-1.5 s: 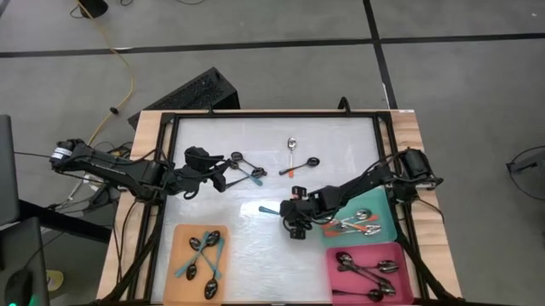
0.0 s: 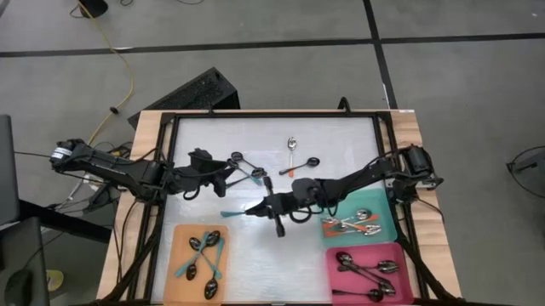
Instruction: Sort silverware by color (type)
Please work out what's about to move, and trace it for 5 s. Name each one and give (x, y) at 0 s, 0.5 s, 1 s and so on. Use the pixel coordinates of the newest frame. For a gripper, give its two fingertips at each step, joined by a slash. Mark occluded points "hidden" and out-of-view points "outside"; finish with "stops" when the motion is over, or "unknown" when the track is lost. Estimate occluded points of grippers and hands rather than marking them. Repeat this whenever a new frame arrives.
dark spoon with teal handle: (244, 212) (226, 230) (208, 248) (199, 259) (201, 261) (204, 263) (208, 264) stops
robot's left gripper: (229, 163)/(234, 168) (228, 168)/(233, 174) (209, 162)/(209, 168) (183, 141)/(183, 145) stops
robot's right gripper: (246, 214)/(246, 213) (221, 236)/(221, 236) (210, 250)/(210, 250) (204, 257)/(204, 257) (206, 258)/(206, 257) (205, 254)/(203, 253) (207, 255)/(203, 252) (209, 208)/(207, 203) (229, 177)/(230, 172) (237, 177)/(241, 166) (240, 173)/(243, 162)

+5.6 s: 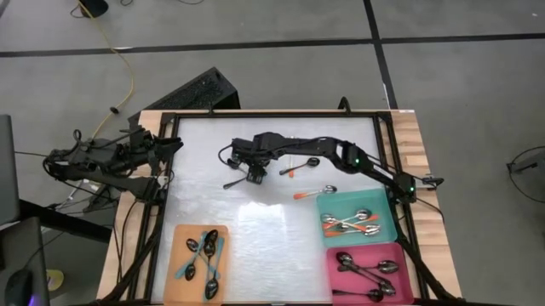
black spoon: (301, 166) (301, 166) (301, 166) (301, 166) (301, 166) (301, 166) (301, 169) (293, 162) (295, 172) (324, 228) (339, 246)
robot's right gripper: (256, 168)/(260, 158) (280, 159)/(285, 148) (302, 168)/(307, 156) (289, 175)/(291, 164) (296, 172)/(297, 161) (298, 172)/(299, 168) (297, 172)/(297, 172) (288, 162)/(288, 162) (292, 172)/(292, 172) (322, 229)/(322, 228) (358, 251)/(358, 250)

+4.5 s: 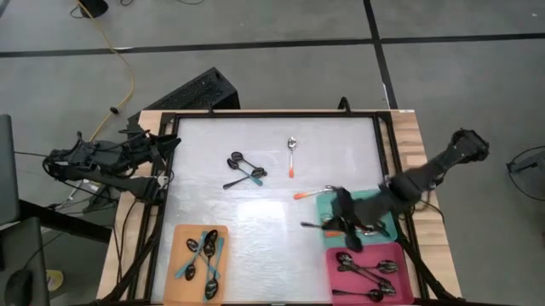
black spoon: (324, 228) (339, 246) (354, 265) (360, 273) (360, 274) stops
robot's right gripper: (322, 229)/(322, 228) (358, 251)/(358, 250) (367, 270)/(367, 270) (361, 278)/(361, 277) (359, 277)/(360, 276) (359, 277)/(360, 275) (357, 275)/(359, 271) (353, 275)/(355, 268) (345, 261)/(345, 253) (318, 183)/(321, 176) (295, 149)/(301, 146)

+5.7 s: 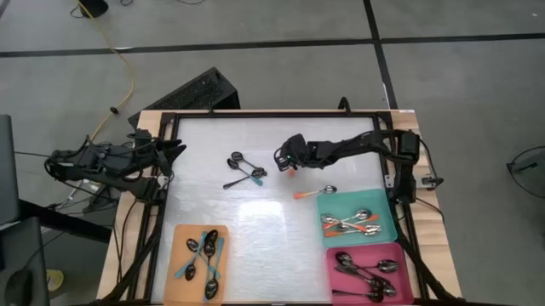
silver spoon with orange handle: (291, 156) (292, 156) (293, 156) (292, 146) (299, 149) (315, 179) (338, 208) (348, 219) stops
robot's right gripper: (288, 155)/(293, 153) (288, 157)/(292, 155) (289, 157)/(290, 157) (288, 144)/(288, 144) (294, 148)/(294, 148) (310, 178)/(310, 178) (341, 207)/(341, 207) (351, 220)/(351, 220) (352, 217)/(352, 217) (350, 215)/(351, 213) (337, 222)/(338, 218)

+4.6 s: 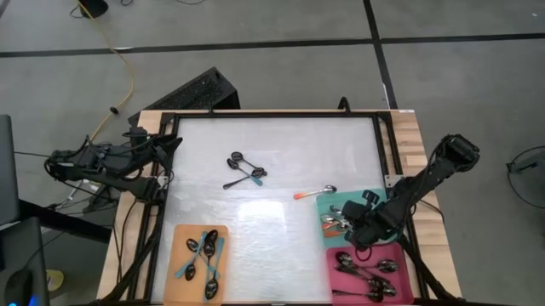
robot's right gripper: (349, 216)/(351, 212) (332, 222)/(332, 217) (296, 197)/(296, 191) (258, 178)/(260, 167) (248, 169)/(252, 160) (256, 173)/(260, 166) (258, 170)/(258, 170) (255, 164)/(255, 163) (249, 160)/(251, 154) (255, 167)/(258, 160) (258, 178)/(261, 171)

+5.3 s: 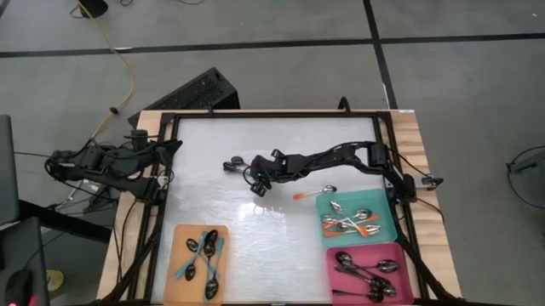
black spoon: (245, 173) (247, 177) (249, 181) (251, 185) (251, 187) (251, 190) (251, 191) (253, 192) stops
dark spoon with teal handle: (250, 167) (252, 170) (254, 174) (256, 178) stops
robot's right gripper: (263, 176)/(263, 176) (264, 184)/(264, 184) (265, 181)/(266, 180) (266, 186)/(272, 177) (269, 188)/(273, 182) (271, 187)/(271, 187) (265, 195)/(266, 191) (263, 214)/(260, 202) (262, 223)/(259, 212) (261, 221)/(258, 210) (265, 213)/(264, 202)

